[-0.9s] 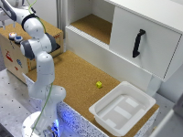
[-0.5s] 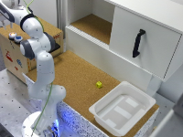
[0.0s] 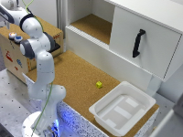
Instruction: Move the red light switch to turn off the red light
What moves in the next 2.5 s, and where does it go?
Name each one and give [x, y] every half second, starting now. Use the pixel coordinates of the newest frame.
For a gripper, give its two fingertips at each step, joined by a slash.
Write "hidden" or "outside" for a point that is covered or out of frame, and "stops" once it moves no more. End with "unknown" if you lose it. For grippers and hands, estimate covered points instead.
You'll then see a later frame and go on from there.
gripper: [9, 24]/[8, 24] [9, 27]/[9, 27] [12, 30]/[12, 30] [12, 28]/[12, 28] [15, 21]/[14, 21] [28, 19]/[19, 22]

